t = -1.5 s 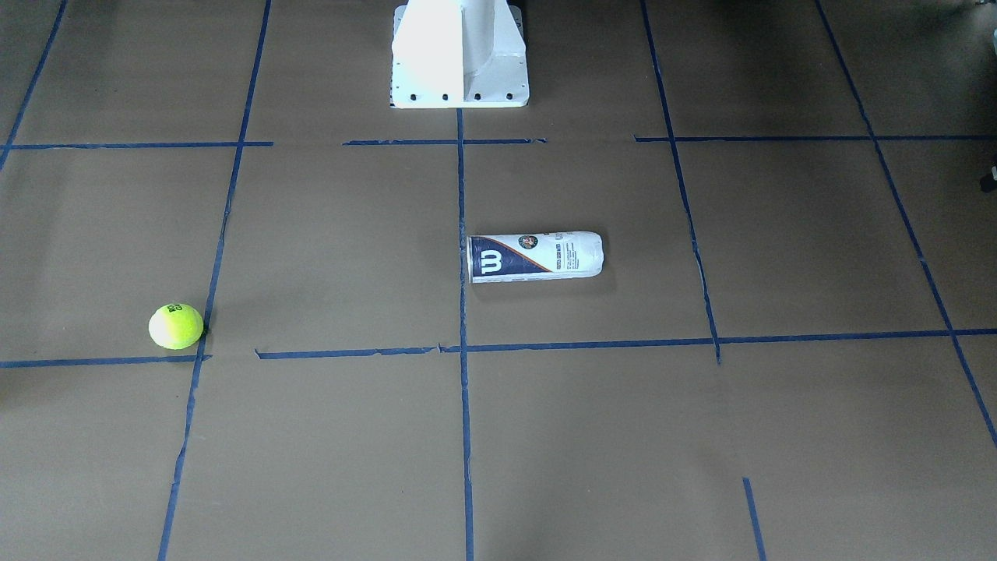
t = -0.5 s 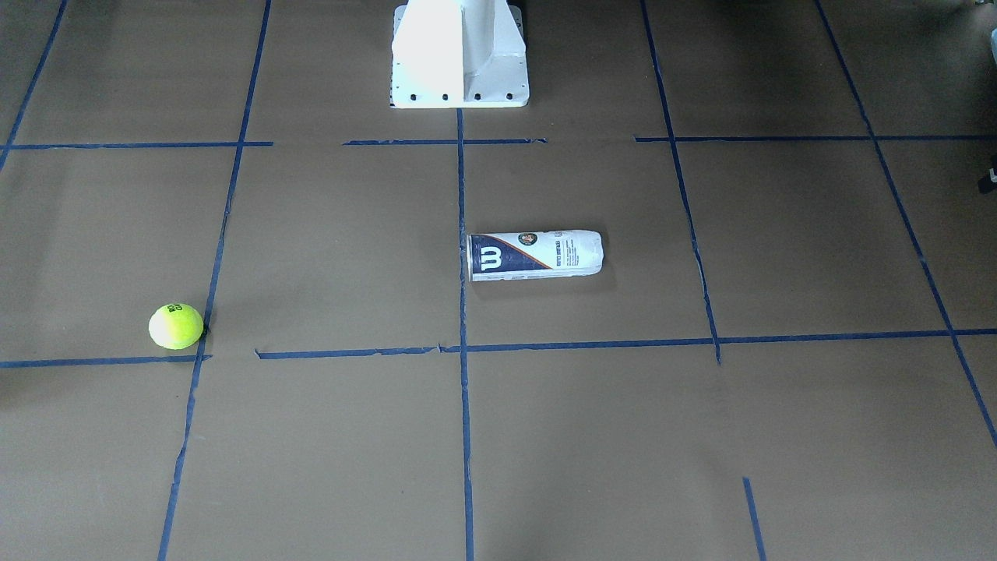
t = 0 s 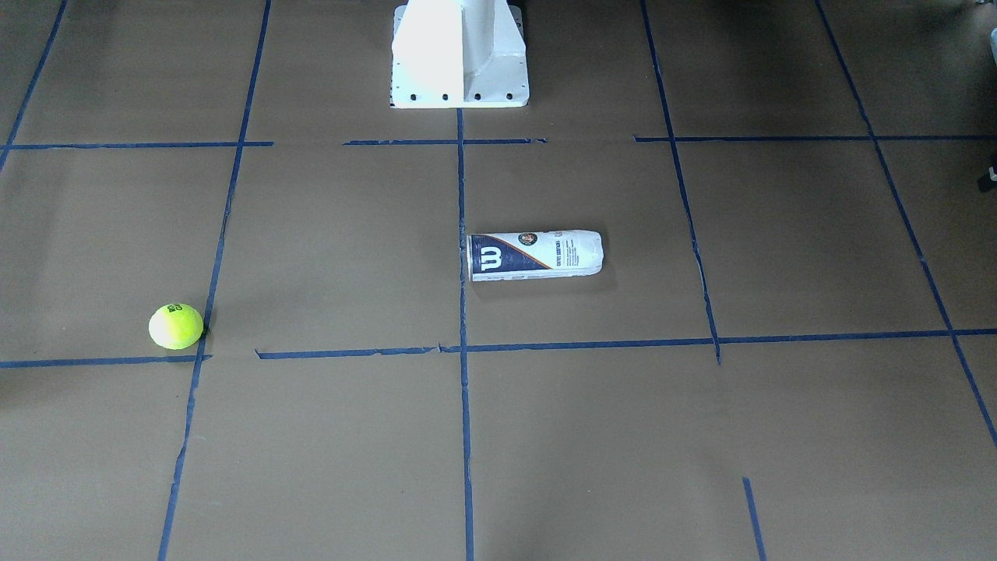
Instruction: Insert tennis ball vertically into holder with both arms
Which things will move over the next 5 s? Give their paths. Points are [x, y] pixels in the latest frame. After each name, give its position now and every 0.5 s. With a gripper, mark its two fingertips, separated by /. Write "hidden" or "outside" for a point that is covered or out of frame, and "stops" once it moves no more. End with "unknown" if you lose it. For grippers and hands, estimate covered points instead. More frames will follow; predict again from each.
robot's left gripper: outside/[983, 186] outside/[982, 185] outside/[983, 185] outside/[981, 189] outside/[970, 189] outside/[945, 202] [883, 260]/[823, 223] [697, 258]/[653, 212] [563, 253]/[534, 207] [503, 265]/[483, 222] [494, 263]/[484, 223]

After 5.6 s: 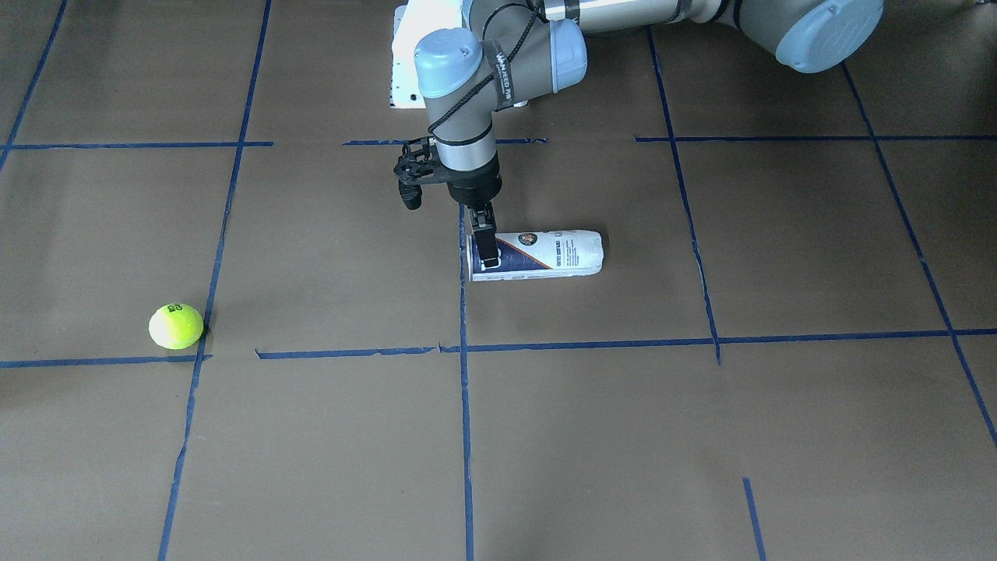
white tennis ball can: [536, 256] [536, 256] [536, 257] [529, 260] [518, 266] [468, 255] [426, 245] [437, 246] [448, 248] stops
robot's left gripper: [492, 267]/[485, 228] [492, 278]/[485, 240] [494, 287]/[488, 249] [491, 290]/[486, 261] [460, 287]/[454, 261] [408, 275]/[383, 247] [432, 261]/[392, 231] [445, 255]/[405, 226] [461, 259]/[421, 231] [469, 261]/[429, 233] [472, 261]/[431, 232]
robot's right gripper: outside outside outside outside outside outside outside [59, 308]/outside [114, 332]/[41, 356] [134, 340]/[62, 362] [147, 337]/[78, 360]

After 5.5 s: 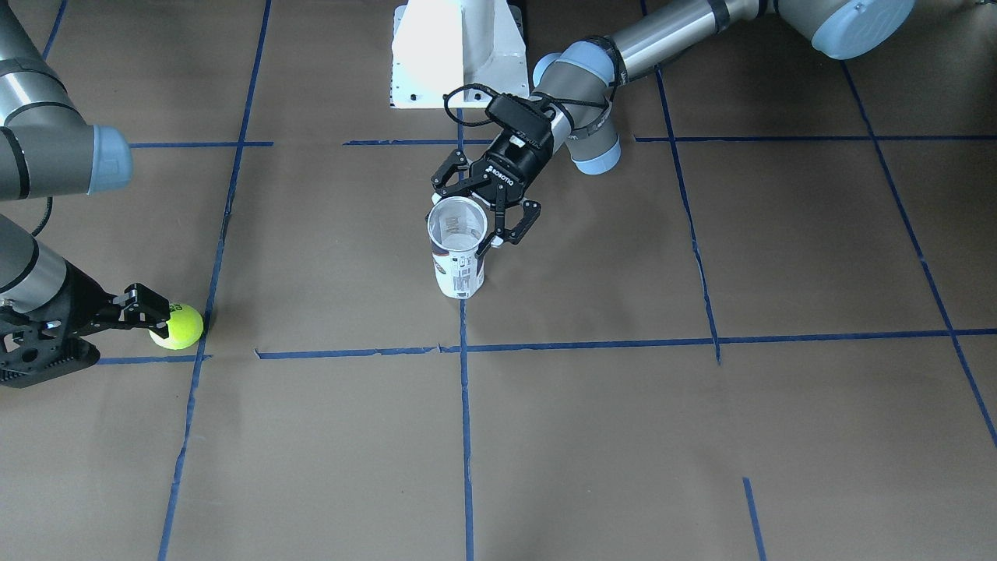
yellow tennis ball: [176, 326] [176, 326] [177, 326] [180, 326] [227, 295] [308, 243] [360, 229] [407, 220] [449, 212] hidden hidden
robot's right gripper: [166, 334]/[99, 355] [187, 329]/[122, 349] [208, 317]/[148, 337] [204, 321]/[158, 336] [235, 293]/[190, 310] [338, 240]/[291, 256] [439, 211]/[391, 225] [467, 205]/[421, 219] [477, 195]/[414, 215] [435, 211]/[369, 231] [228, 300]/[156, 316]

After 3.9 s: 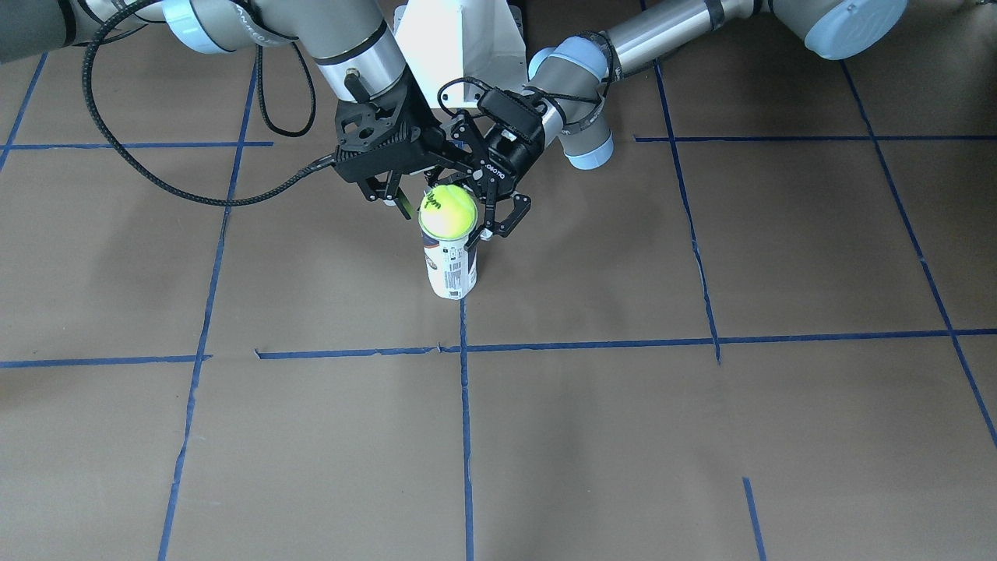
robot's right gripper: [477, 195]/[414, 215] [453, 203]/[387, 223] [256, 283]/[185, 302] [39, 389]/outside outside outside outside outside outside outside outside

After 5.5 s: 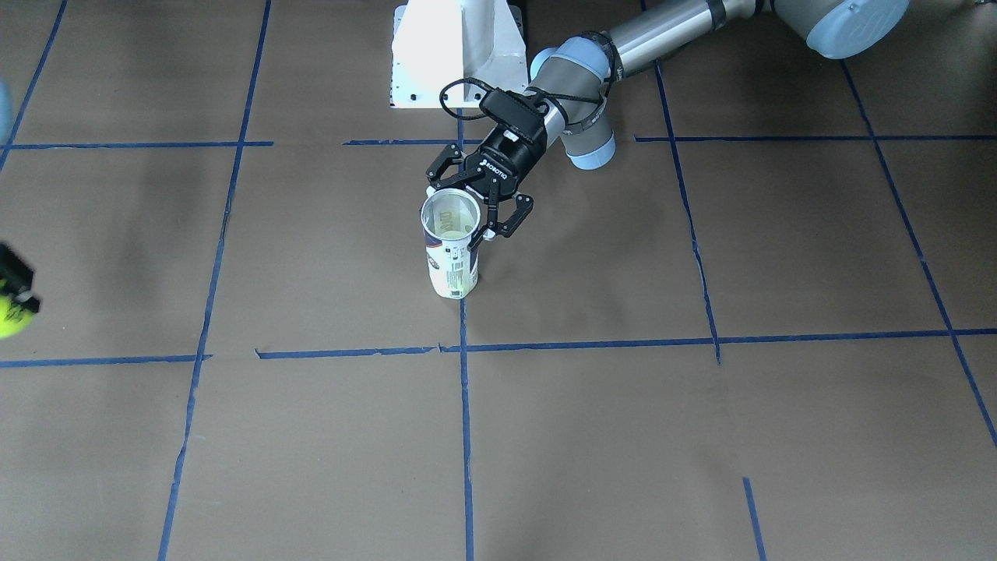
yellow tennis ball: [8, 312] [175, 243] [343, 174] [425, 155] [438, 168] [443, 189] [448, 218] [453, 242] stops
robot's left gripper: [466, 252]/[423, 220] [465, 251]/[423, 220] [467, 252]/[424, 221] [467, 253]/[424, 221] [468, 253]/[425, 221] [467, 252]/[424, 221] [467, 253]/[424, 222] [467, 253]/[424, 221] [468, 249]/[420, 214] [464, 231]/[412, 191] [464, 195]/[406, 147]
robot's right gripper: [50, 301]/outside [306, 200]/[262, 211] [431, 153]/[389, 165] [463, 161]/[419, 172] [470, 178]/[425, 189] [471, 186]/[426, 196] [475, 187]/[421, 198] [480, 183]/[416, 197] [470, 187]/[404, 200] [397, 200]/[329, 214] [252, 230]/[183, 246]

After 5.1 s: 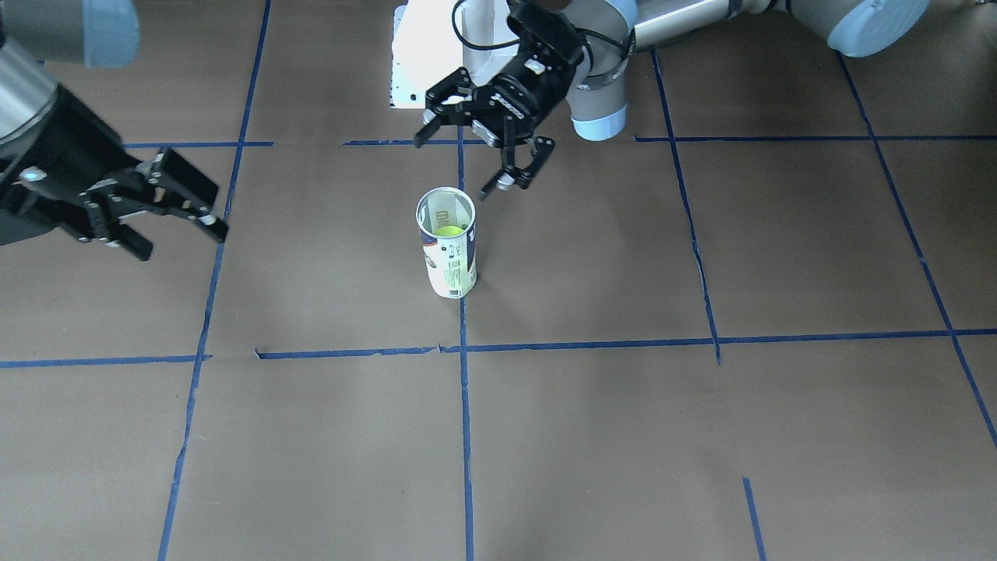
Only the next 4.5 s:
robot's left gripper: [479, 198]/[419, 150] [594, 284]/[528, 246] [745, 356]/[679, 330] [925, 348]/[857, 332] outside outside outside outside outside outside
robot's right gripper: [220, 238]/[150, 255] [121, 276]/[46, 294] outside outside outside outside outside outside outside outside

